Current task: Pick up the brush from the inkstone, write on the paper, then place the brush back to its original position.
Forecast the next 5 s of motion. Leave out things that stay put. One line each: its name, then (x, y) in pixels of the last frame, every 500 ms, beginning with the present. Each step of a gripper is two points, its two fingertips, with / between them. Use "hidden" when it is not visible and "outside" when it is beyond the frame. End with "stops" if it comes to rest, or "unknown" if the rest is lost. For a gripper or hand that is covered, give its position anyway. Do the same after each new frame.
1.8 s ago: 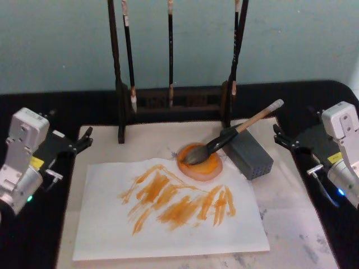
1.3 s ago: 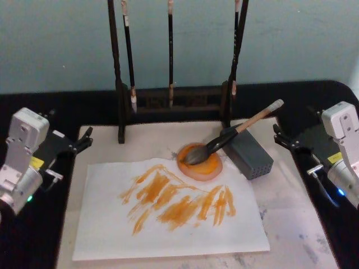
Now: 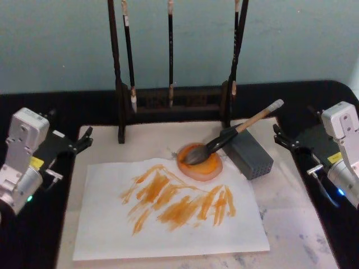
robot's right gripper: (275, 125)/(307, 106) (270, 125)/(301, 112) (263, 121)/(286, 126) (255, 109)/(272, 122) (255, 101)/(269, 117) (251, 100)/(264, 116) (250, 98)/(264, 115) (251, 100)/(262, 113) (255, 104)/(260, 110) (257, 106)/(259, 109) (257, 101)/(260, 104)

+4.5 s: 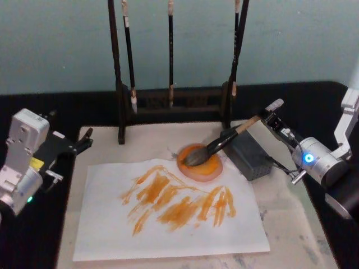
large calligraphy brush with wooden handle: (230, 135) (232, 129) (223, 124) (211, 122) (187, 131) (167, 145) (162, 160) (163, 168) (164, 175) (166, 179) (172, 179)
robot's right gripper: (257, 106)/(259, 109) (257, 101)/(260, 104) (251, 82)/(254, 85) (227, 85)/(231, 85) (195, 92)/(199, 90) (171, 104)/(175, 101) (162, 119)/(166, 115) (162, 128)/(166, 124) (162, 134)/(166, 130) (163, 141)/(167, 136) (170, 142)/(174, 138)

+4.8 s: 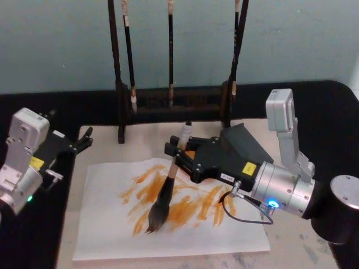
large calligraphy brush with wooden handle: (169, 180) (179, 177) (189, 173) (195, 160) (208, 129) (227, 110) (233, 109) (234, 114) (233, 119) stops
robot's right gripper: (167, 143)/(171, 138) (177, 141)/(181, 136) (189, 138)/(193, 134) (194, 130)/(198, 126) (216, 92)/(220, 89) (244, 71)/(248, 71) (258, 73)/(261, 75) (257, 81)/(260, 84) (256, 87)/(259, 90) (256, 90)/(258, 92) (255, 91)/(258, 94)

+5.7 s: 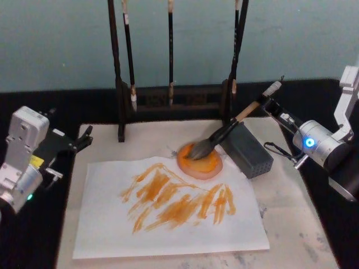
robot's right gripper: (255, 93)/(258, 96) (254, 92)/(258, 96) (249, 88)/(261, 99) (247, 87)/(263, 101) (249, 91)/(265, 104) (261, 105)/(281, 114) (248, 108)/(280, 101) (233, 124)/(265, 108) stops

